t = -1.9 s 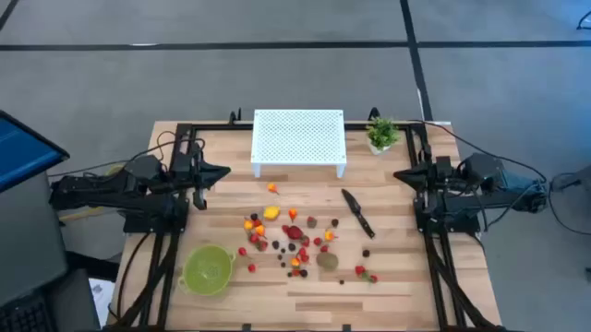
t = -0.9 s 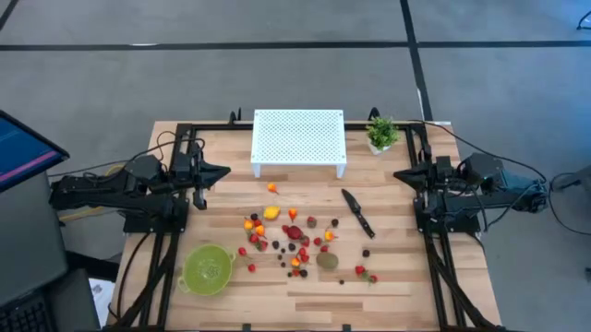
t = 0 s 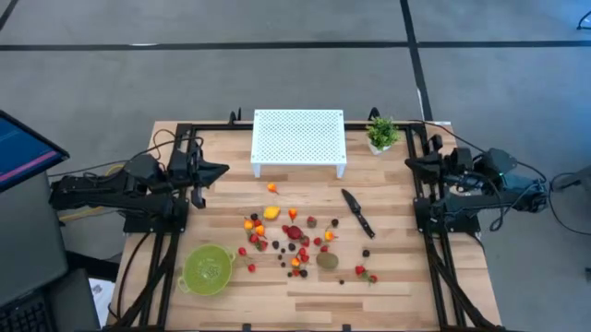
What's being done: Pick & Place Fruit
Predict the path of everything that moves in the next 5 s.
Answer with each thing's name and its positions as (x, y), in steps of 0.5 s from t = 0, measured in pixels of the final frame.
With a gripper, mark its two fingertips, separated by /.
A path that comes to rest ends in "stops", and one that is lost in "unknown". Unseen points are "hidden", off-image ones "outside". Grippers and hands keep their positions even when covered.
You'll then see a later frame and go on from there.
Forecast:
robot's left gripper: (230, 167)/(230, 167) (233, 157)/(233, 157) (245, 175)/(244, 179) (261, 181)/(259, 194) (257, 207)/(256, 214) (241, 229)/(241, 234) (228, 253)/(228, 255) (209, 248)/(209, 248) (210, 244)/(210, 245) stops
robot's right gripper: (406, 161)/(406, 161) (384, 160)/(384, 160) (379, 159)/(379, 159) (381, 148)/(381, 148) (381, 147)/(381, 147) (381, 147)/(381, 147) (382, 144)/(382, 144) stops

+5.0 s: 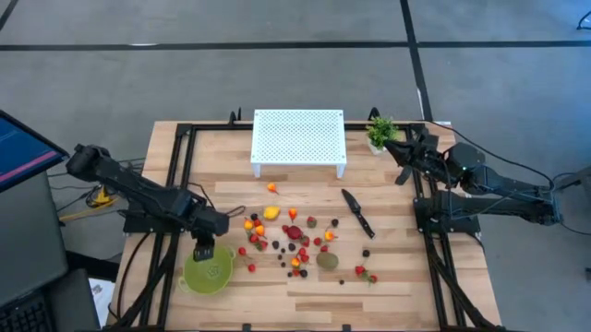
green colander: (208, 269) (210, 269) (223, 262) (260, 235) (275, 160) (284, 112) (290, 108) (283, 116) (273, 124) (268, 132) (272, 132)
robot's left gripper: (211, 243)/(211, 250) (211, 248)/(211, 250) (213, 247)/(213, 247) (259, 220)/(259, 220) (269, 144)/(269, 144) (276, 102)/(276, 102) (281, 105)/(281, 105) (267, 119)/(267, 119) (255, 128)/(255, 128) (250, 135)/(250, 135) (254, 130)/(258, 129)
robot's right gripper: (382, 142)/(382, 142) (382, 143)/(382, 143) (382, 143)/(382, 143) (382, 143)/(382, 143) (382, 143)/(382, 143) (382, 143)/(382, 143) (378, 145)/(378, 145) (372, 147)/(372, 147) stops

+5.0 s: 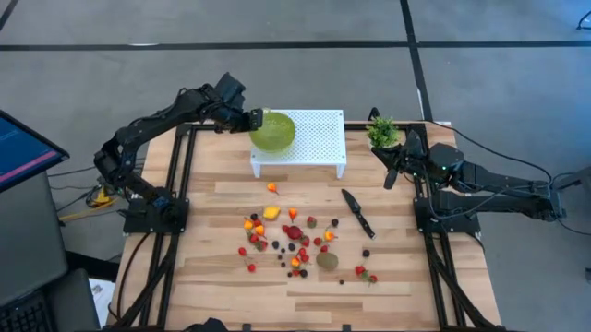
green colander: (272, 132) (276, 132) (280, 133) (281, 133) (281, 133) (281, 133) (282, 133) (287, 132) (295, 130) (300, 129) (303, 128)
robot's left gripper: (254, 130)/(258, 129) (257, 119)/(264, 119) (248, 118)/(251, 126) (249, 144)/(251, 151) (247, 146)/(249, 153) (252, 145)/(254, 152) (257, 138)/(258, 146) (266, 135)/(267, 143) (275, 132)/(277, 139) (280, 132)/(282, 140) (280, 131)/(281, 139)
robot's right gripper: (371, 149)/(371, 149) (371, 149)/(371, 149) (372, 146)/(372, 146) (378, 135)/(378, 135) (374, 141)/(374, 141) (368, 142)/(368, 142) (368, 142)/(368, 142) (364, 145)/(364, 145) (358, 150)/(358, 150) stops

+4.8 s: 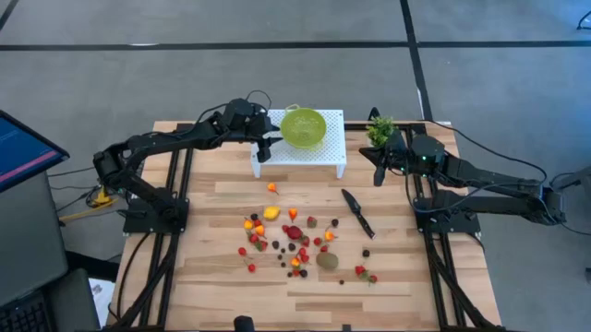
robot's left gripper: (281, 131)/(283, 138) (267, 126)/(269, 134) (251, 122)/(255, 129) (254, 132)/(256, 140) (254, 134)/(256, 142) (254, 135)/(256, 142) (254, 134)/(256, 141) stops
robot's right gripper: (358, 150)/(358, 150) (358, 149)/(358, 149) (342, 138)/(342, 138) (327, 132)/(327, 132) (329, 137)/(329, 137) (334, 190)/(334, 190) (340, 211)/(339, 207) (337, 225)/(334, 211) (333, 229)/(330, 216) (333, 230)/(330, 220) (334, 228)/(332, 222)

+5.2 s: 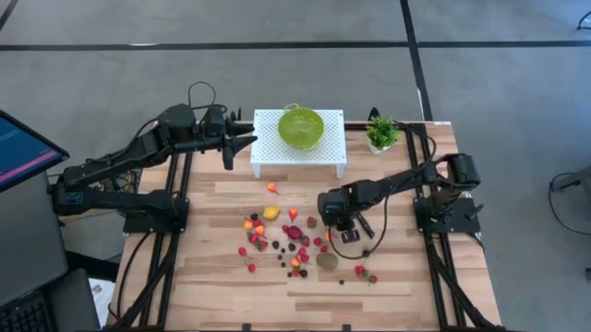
blackberry: hidden (324, 202) (316, 162) (306, 122) (303, 119) (302, 127) (300, 128) hidden hidden (306, 136) (306, 136)
robot's right gripper: (335, 227)/(334, 220) (331, 216)/(329, 211) (309, 165)/(309, 158) (302, 116)/(304, 111) (299, 123)/(301, 118) (299, 127)/(301, 122) (297, 133)/(299, 128) (295, 135)/(298, 125) (295, 130)/(298, 119) (317, 144)/(317, 141) (334, 144)/(334, 144)

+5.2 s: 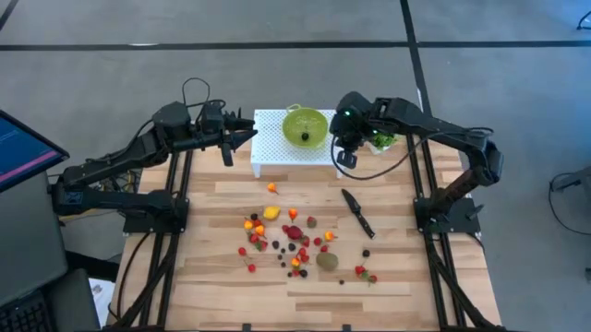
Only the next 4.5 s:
robot's right gripper: (336, 143)/(336, 143) (332, 130)/(332, 130) (331, 134)/(331, 134) (344, 171)/(344, 171) (353, 231)/(353, 231) (360, 251)/(364, 242) (361, 266)/(369, 252) (359, 259)/(370, 249) stops

